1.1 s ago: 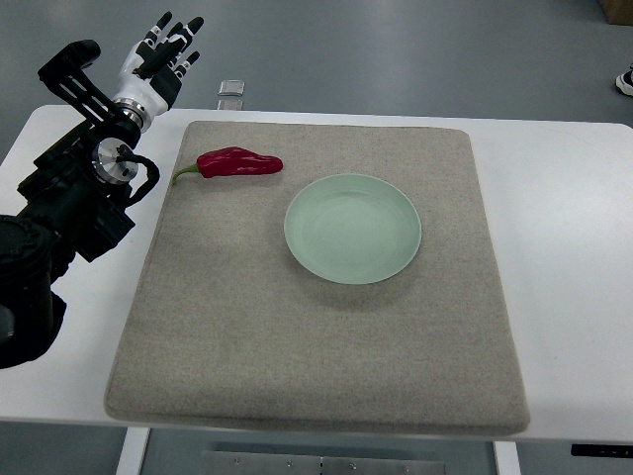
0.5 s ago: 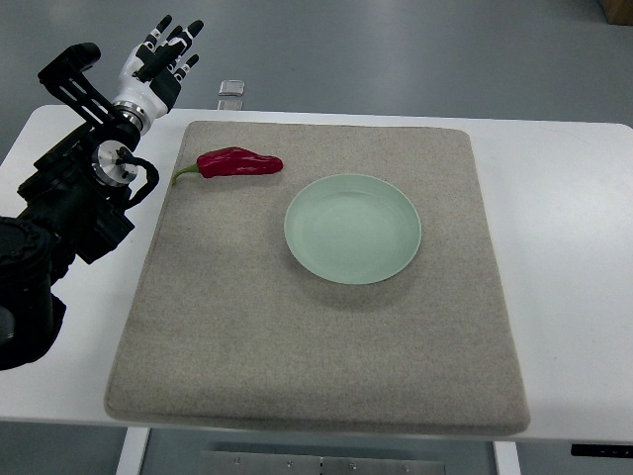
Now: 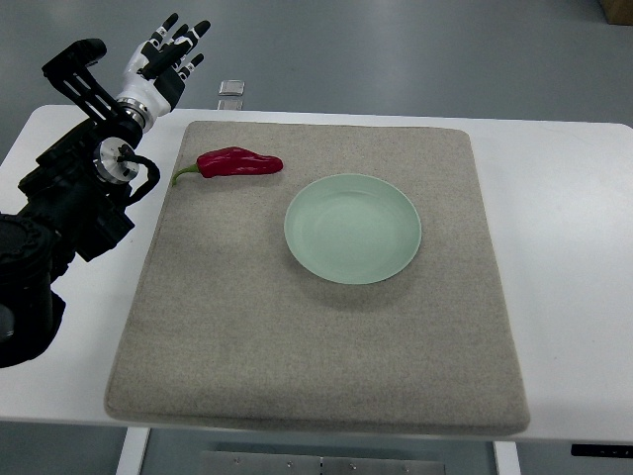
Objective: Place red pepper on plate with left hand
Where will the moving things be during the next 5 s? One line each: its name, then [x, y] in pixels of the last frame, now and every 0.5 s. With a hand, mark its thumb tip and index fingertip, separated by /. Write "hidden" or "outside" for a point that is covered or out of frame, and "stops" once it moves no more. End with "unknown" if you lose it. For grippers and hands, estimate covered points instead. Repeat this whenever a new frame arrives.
red pepper: [234, 163] [234, 163] [234, 163] [234, 163] [234, 163] [234, 163] [234, 163] [234, 164] [234, 170] [243, 159] [316, 161]
black and white robot hand: [208, 23]/[176, 15] [268, 62]/[238, 31] [290, 119]/[274, 67] [268, 141]/[271, 80] [252, 164]/[273, 105] [232, 174]/[258, 120] [232, 178]/[256, 130] [236, 184]/[258, 142] [238, 173]/[248, 158] [248, 163]/[258, 147] [320, 164]/[331, 149]

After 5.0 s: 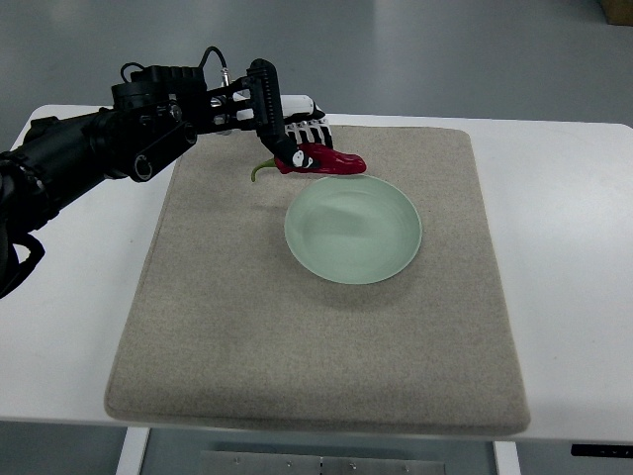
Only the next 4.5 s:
red pepper: [315, 161] [358, 187] [371, 204] stops
pale green plate: [352, 229] [352, 229] [364, 236] stops
black and white robot hand: [319, 164]/[330, 148] [361, 191]/[376, 176] [372, 208]/[389, 192] [367, 218]/[405, 168] [331, 172]/[361, 112] [288, 89]/[278, 31] [255, 38]/[223, 2] [223, 15]/[186, 4] [222, 30]/[188, 18] [224, 29]/[190, 17]

